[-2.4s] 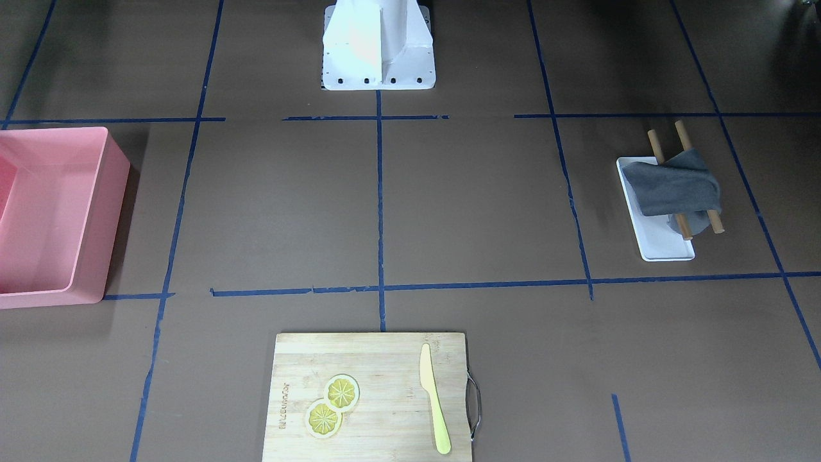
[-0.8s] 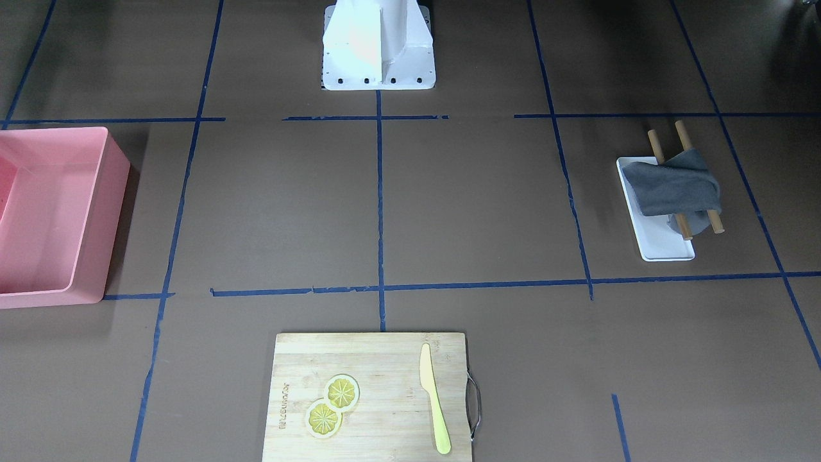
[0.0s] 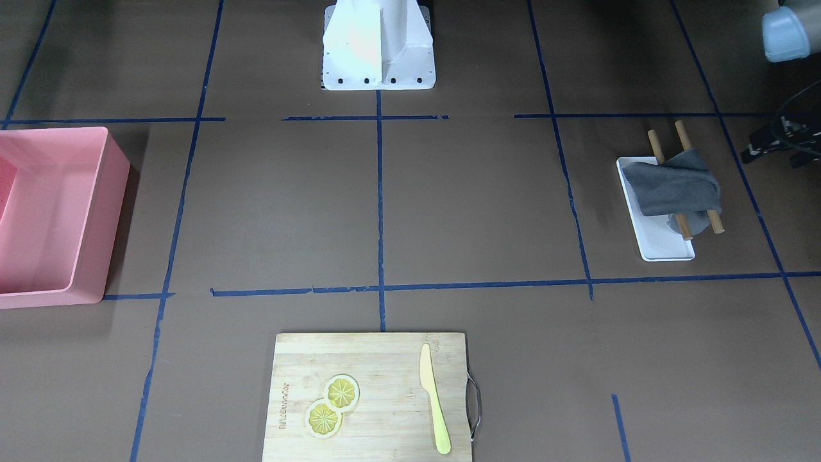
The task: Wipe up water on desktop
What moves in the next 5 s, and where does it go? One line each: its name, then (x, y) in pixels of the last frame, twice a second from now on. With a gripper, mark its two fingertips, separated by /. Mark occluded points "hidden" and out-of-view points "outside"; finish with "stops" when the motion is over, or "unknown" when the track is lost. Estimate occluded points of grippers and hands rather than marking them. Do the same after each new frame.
gray cloth: (675, 190) (677, 189) (679, 189) (677, 187) (664, 185) (545, 192) (432, 199) (382, 211) (346, 213) (332, 201) (318, 189)
robot's left gripper: (766, 167)/(722, 165) (739, 180)/(697, 178) (725, 186)/(700, 184) (706, 184)/(704, 184) (669, 175)/(668, 175) (510, 175)/(509, 175) (426, 190)/(425, 191) (379, 207)/(378, 207) (357, 200)/(356, 201) (344, 189)/(343, 190) (333, 173)/(332, 174)
robot's right gripper: outside outside outside outside outside outside (95, 185)/(50, 204) (206, 165)/(161, 190) (285, 151)/(239, 179) (331, 141)/(285, 169) (342, 138)/(297, 164)

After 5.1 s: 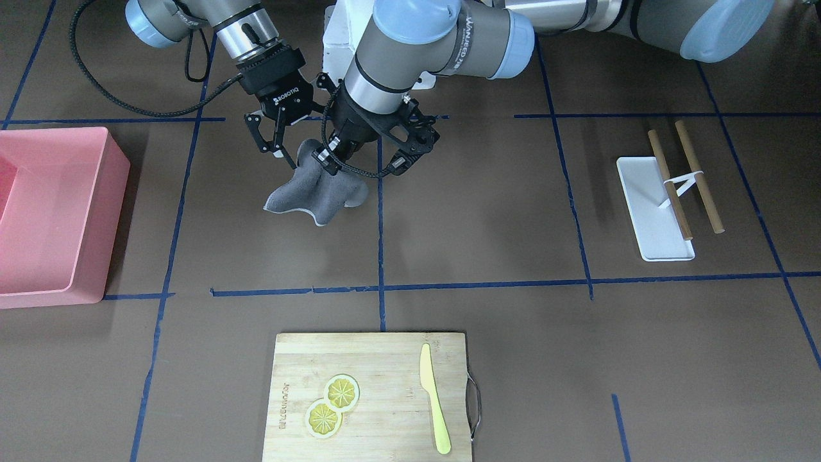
gray cloth: (316, 187) (313, 171) (316, 172) (320, 174) (316, 175) (299, 174) (271, 177) (271, 183) (304, 189) (336, 195) (304, 194)
robot's left gripper: (332, 170)/(331, 171) (326, 152)/(325, 152) (327, 148)/(326, 149) (326, 146)/(325, 147) (333, 141)/(318, 152) (357, 144)/(329, 165) (424, 151)/(395, 168) (492, 156)/(463, 166) (529, 166)/(501, 176) (538, 170)/(510, 179) (544, 175)/(516, 184)
robot's right gripper: (342, 138)/(297, 164) (344, 139)/(299, 164) (344, 141)/(304, 163) (330, 155)/(319, 161) (327, 155)/(323, 158) (311, 157)/(307, 159) (273, 167)/(269, 168) (247, 173)/(242, 173) (295, 188)/(291, 188) (341, 187)/(337, 186) (266, 189)/(262, 189)

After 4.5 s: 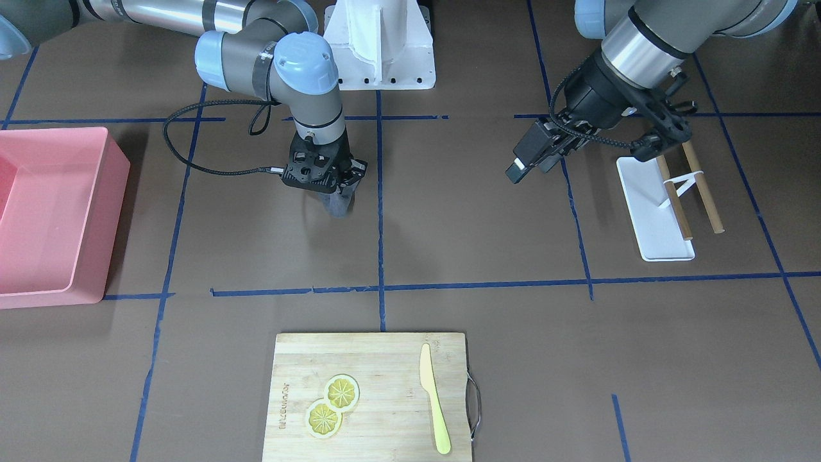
gray cloth: (337, 195) (303, 194) (268, 193) (300, 196) (312, 197) (261, 193) (302, 196) (287, 190) (247, 182) (111, 166) (32, 168)
robot's left gripper: (538, 170)/(510, 179) (544, 175)/(516, 184) (554, 177)/(523, 188) (555, 178)/(525, 189) (560, 180)/(529, 192) (563, 184)/(531, 196) (564, 185)/(531, 197) (564, 186)/(531, 198) (567, 186)/(533, 199) (574, 185)/(538, 199) (577, 184)/(541, 197)
robot's right gripper: (340, 187)/(336, 186) (263, 189)/(259, 189) (239, 190)/(235, 189) (324, 195)/(320, 194) (307, 195)/(303, 194) (238, 191)/(234, 191) (294, 195)/(290, 194) (320, 193)/(316, 192) (240, 185)/(236, 184) (105, 166)/(100, 165) outside

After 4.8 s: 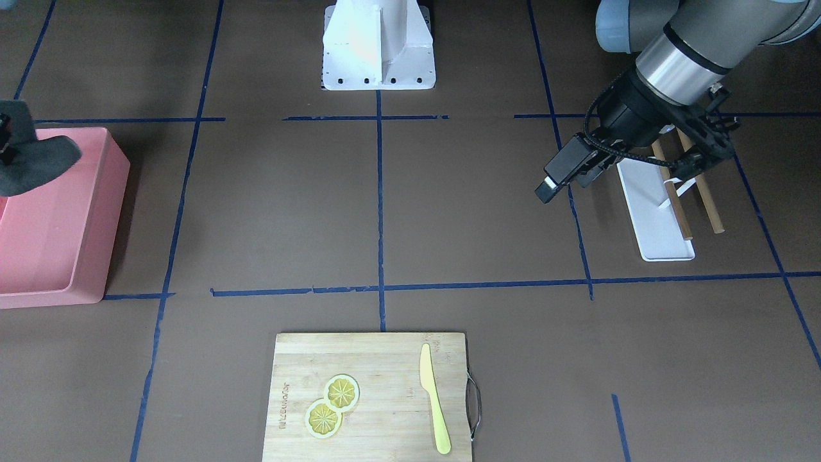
gray cloth: (31, 157) (33, 183) (34, 210) (36, 232) stops
robot's left gripper: (576, 185)/(540, 199) (578, 183)/(542, 196) (580, 183)/(544, 197) (629, 189)/(591, 199) (775, 201)/(720, 202) outside outside outside outside outside outside
robot's right gripper: (17, 158)/(11, 157) outside (12, 207)/outside outside outside outside outside outside outside outside outside

